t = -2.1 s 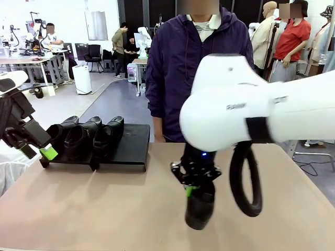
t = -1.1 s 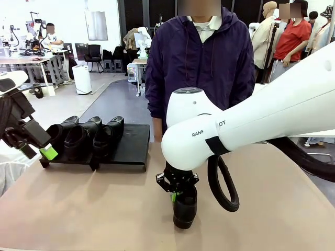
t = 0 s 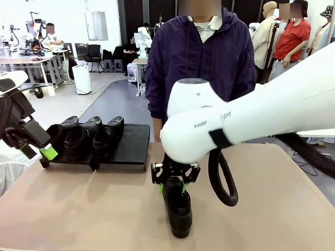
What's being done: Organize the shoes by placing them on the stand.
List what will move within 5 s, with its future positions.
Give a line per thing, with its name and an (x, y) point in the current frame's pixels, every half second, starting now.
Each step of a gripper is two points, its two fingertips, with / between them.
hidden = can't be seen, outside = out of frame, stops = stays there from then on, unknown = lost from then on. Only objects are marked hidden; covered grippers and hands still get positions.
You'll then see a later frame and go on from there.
robot's left gripper: (52, 157)/(34, 156) (52, 157)/(34, 156) (52, 157)/(34, 156) (52, 157)/(34, 156) (52, 157)/(34, 156) (83, 171)/(64, 166) (192, 203)/(164, 198) (196, 205)/(168, 199) (193, 202)/(165, 199) (185, 201)/(157, 202) (181, 205)/(154, 205)
robot's right gripper: (181, 192)/(162, 192) (246, 175)/(217, 169) (325, 178)/(297, 167) stops

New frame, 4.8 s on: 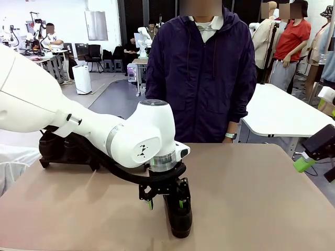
black leather shoe: (177, 205) (177, 205) (177, 205) (178, 203) (178, 168) (180, 163) (162, 138) (137, 120) (132, 126) (129, 129) (129, 125)
robot's left gripper: (182, 206)/(154, 206) (179, 206)/(157, 206) (173, 207)/(164, 207) (170, 207)/(169, 207) (169, 171)/(167, 171) (165, 160)/(164, 160) (157, 148)/(156, 148) (123, 126)/(123, 126) (122, 132)/(121, 132) (120, 136)/(119, 136) (119, 131)/(118, 131)

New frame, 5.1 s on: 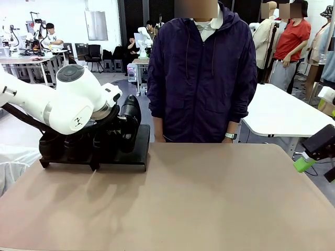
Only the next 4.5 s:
black leather shoe: (129, 124) (134, 125) (133, 127) (133, 135) (132, 138) stops
robot's left gripper: (119, 132)/(119, 132) (124, 136)/(123, 136) (124, 137)/(123, 138) (125, 138)/(121, 138) (130, 135)/(116, 136) (139, 124)/(118, 125) (128, 135)/(105, 136) (19, 134)/outside (11, 133)/outside (14, 132)/outside

